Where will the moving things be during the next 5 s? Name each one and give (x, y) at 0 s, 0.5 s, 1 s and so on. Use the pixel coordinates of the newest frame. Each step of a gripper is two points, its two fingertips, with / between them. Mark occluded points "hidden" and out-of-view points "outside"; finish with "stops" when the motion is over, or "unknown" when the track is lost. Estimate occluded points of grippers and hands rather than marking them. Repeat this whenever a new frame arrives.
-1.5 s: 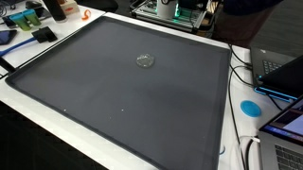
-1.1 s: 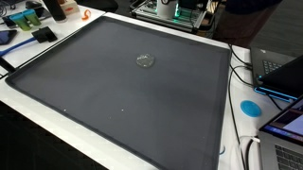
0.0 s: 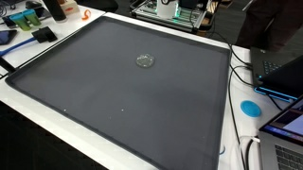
teal measuring scoop: hidden hidden hidden (132, 5) (151, 28) (160, 42) (159, 51) (155, 55) (151, 57) (146, 58) (138, 53)
gripper: outside outside outside outside (149, 12)/(161, 17) (156, 24)/(168, 29) (156, 33)/(168, 37) (152, 37)/(165, 42) (150, 38)/(163, 43) (144, 39)/(158, 41) (133, 38)/(148, 37)

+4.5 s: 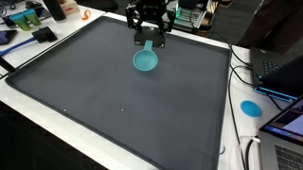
teal measuring scoop: (146, 59) (137, 52) (129, 46) (124, 40) (127, 37) (130, 33) (135, 32) (138, 34) (142, 38) (149, 41) (154, 43)
gripper: (143, 39)/(157, 41) (133, 38)/(147, 37) (124, 34)/(138, 30) (122, 33)/(134, 27) (124, 33)/(135, 27) (127, 30)/(137, 24) (131, 28)/(141, 22) (133, 29)/(144, 25) (138, 29)/(149, 27) (143, 29)/(154, 28) (151, 30)/(162, 30)

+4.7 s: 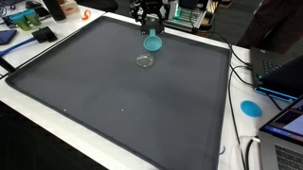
teal measuring scoop: (152, 42) (156, 44) (159, 46) (154, 48) (145, 45) (136, 41) (132, 34) (133, 21) (135, 7) (137, 8) (138, 17)
gripper: (146, 30)/(158, 29) (153, 30)/(165, 31) (152, 31)/(165, 33) (149, 32)/(162, 35) (141, 29)/(155, 33) (135, 26)/(150, 29) (129, 20)/(144, 23) (125, 6)/(141, 8) outside outside outside

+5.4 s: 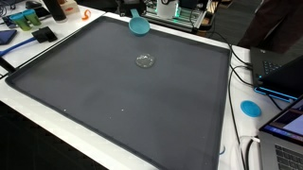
teal measuring scoop: (139, 25) (147, 37) (150, 46) (146, 50) (145, 53) (145, 54) stops
gripper: (124, 10)/(137, 9) (132, 24)/(142, 21) (135, 34)/(145, 30) (132, 38)/(142, 35) (131, 42)/(141, 38) (131, 42)/(141, 39) stops

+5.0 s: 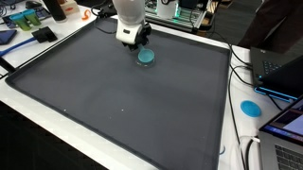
teal measuring scoop: (146, 55) (146, 55) (146, 56) (147, 56) (146, 55) (147, 52) (147, 51) (154, 52) (166, 53) (174, 57) (175, 63)
gripper: (132, 44)/(141, 40) (132, 45)/(141, 40) (132, 45)/(141, 40) (133, 45)/(142, 41) (133, 44)/(142, 40) (133, 41)/(144, 38) (133, 39)/(144, 37) (135, 39)/(146, 37) (149, 39)/(161, 37) (158, 40)/(170, 39) (161, 44)/(172, 45)

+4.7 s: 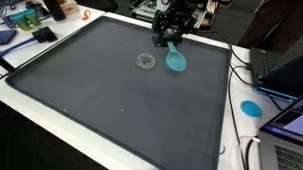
teal measuring scoop: (175, 60) (174, 65) (173, 67) (171, 69) (169, 69) (164, 68) (157, 66) (147, 63) (133, 59) (122, 53) (119, 47)
gripper: (159, 41)/(171, 42) (160, 45)/(172, 46) (160, 46)/(172, 48) (158, 48)/(171, 50) (157, 47)/(169, 49) (153, 46)/(166, 49) (147, 45)/(161, 47) (137, 42)/(153, 43) (126, 40)/(142, 40) (118, 40)/(133, 38) (118, 39)/(132, 35)

